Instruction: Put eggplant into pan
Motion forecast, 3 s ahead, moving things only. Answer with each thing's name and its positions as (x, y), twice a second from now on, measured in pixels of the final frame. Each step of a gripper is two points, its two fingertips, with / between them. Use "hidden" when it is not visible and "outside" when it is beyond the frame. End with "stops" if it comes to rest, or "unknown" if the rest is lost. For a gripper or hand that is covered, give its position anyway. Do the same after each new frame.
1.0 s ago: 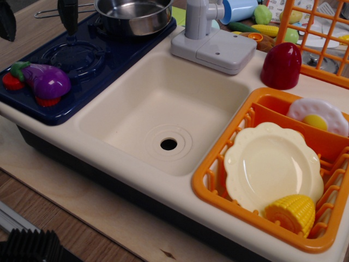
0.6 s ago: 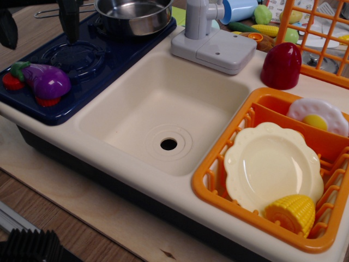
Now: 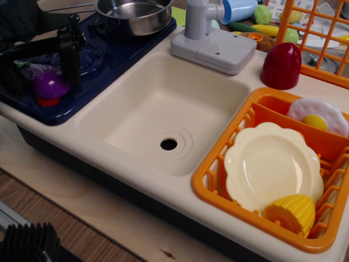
purple toy eggplant: (44, 80) (40, 79) (43, 70) (44, 31) (61, 12) (78, 2) hidden
black robot gripper: (17, 96)/(75, 83) (21, 102)/(71, 89) (25, 92)/(72, 83) (23, 50)/(73, 46) (44, 28)/(85, 27) (63, 10)/(98, 10) outside

